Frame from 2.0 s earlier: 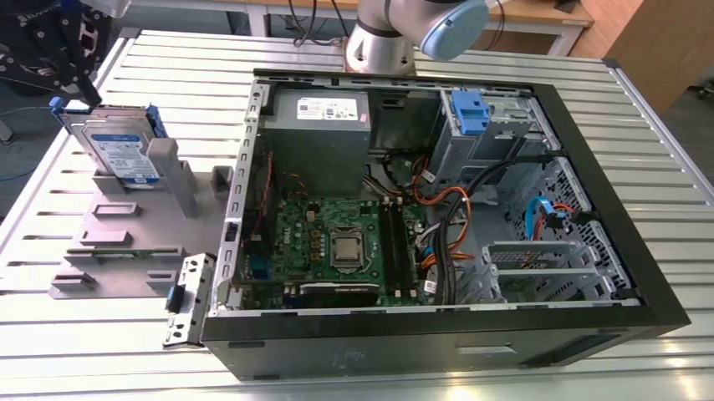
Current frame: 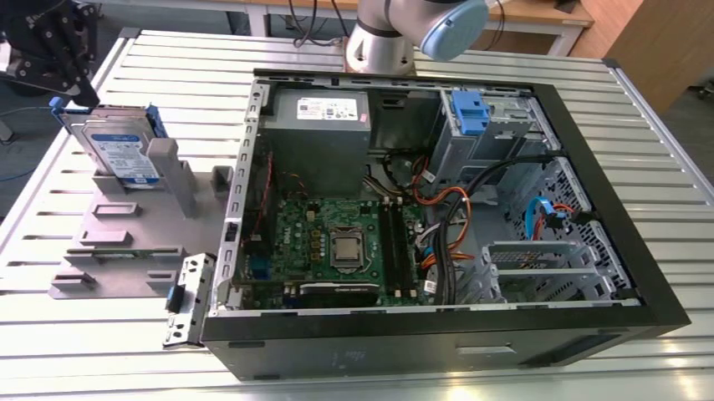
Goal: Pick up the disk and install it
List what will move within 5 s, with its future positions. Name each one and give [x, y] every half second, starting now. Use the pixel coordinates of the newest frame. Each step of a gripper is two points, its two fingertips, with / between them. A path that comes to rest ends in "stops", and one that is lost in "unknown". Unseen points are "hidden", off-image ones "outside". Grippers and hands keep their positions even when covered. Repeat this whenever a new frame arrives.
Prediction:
gripper: [92, 105]/[92, 105] [92, 105]/[92, 105] [92, 105]/[92, 105] [95, 105]/[95, 105] [101, 105]/[101, 106] [104, 107]/[103, 107] stops

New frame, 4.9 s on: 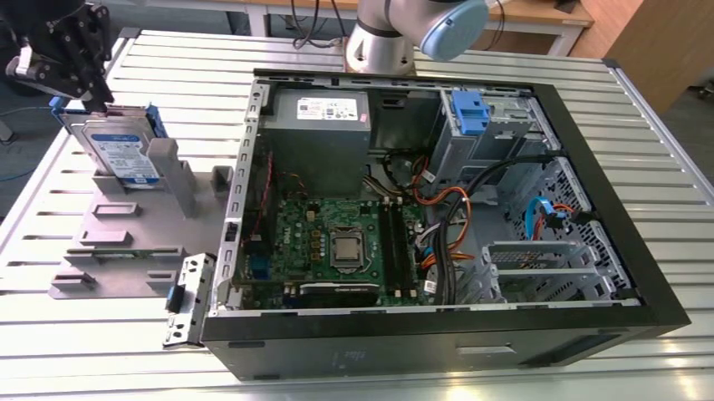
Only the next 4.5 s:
gripper: [108, 103]/[102, 110] [111, 98]/[98, 115] [114, 92]/[93, 119] [114, 93]/[94, 120] [115, 95]/[95, 123] [116, 97]/[97, 125] [116, 100]/[99, 127] [115, 101]/[100, 129] [116, 102]/[102, 130] [117, 105]/[105, 133]

